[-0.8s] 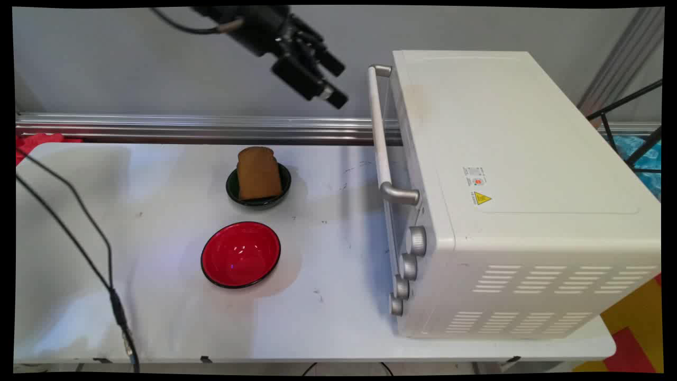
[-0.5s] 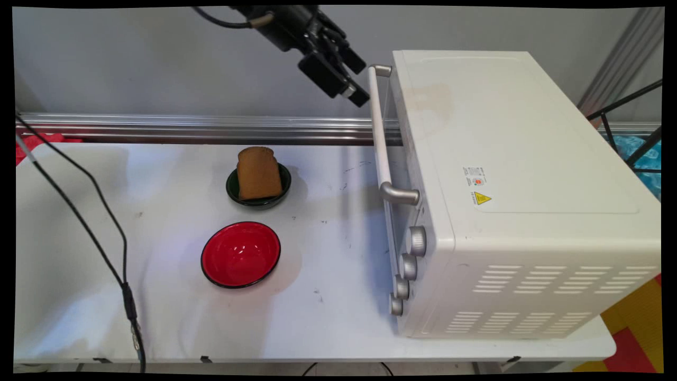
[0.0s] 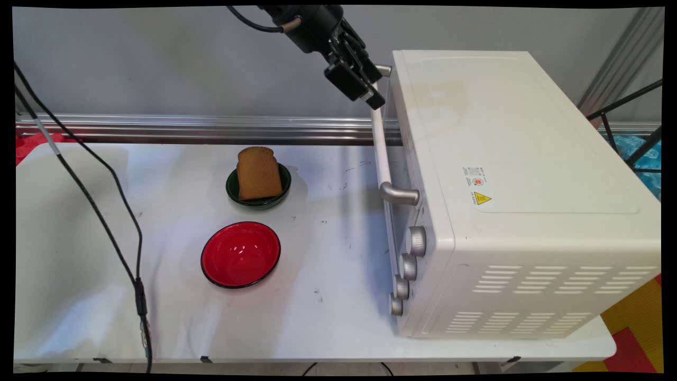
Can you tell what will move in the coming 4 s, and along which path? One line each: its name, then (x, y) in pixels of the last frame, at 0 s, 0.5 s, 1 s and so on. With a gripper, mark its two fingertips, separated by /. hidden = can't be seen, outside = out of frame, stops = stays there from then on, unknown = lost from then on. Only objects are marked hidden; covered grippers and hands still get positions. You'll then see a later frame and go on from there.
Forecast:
white toaster oven door: (394, 167) (394, 167) (394, 167) (389, 168) (368, 173) (350, 178) (340, 186) (331, 193) (325, 198)
black robot gripper: (381, 105)/(378, 78) (385, 113)/(381, 93) (390, 121)/(385, 107) (387, 129)/(382, 121) (355, 141)/(351, 133) (329, 152)/(326, 144) (312, 161)/(310, 153) (296, 170)/(295, 162) (286, 176)/(286, 167)

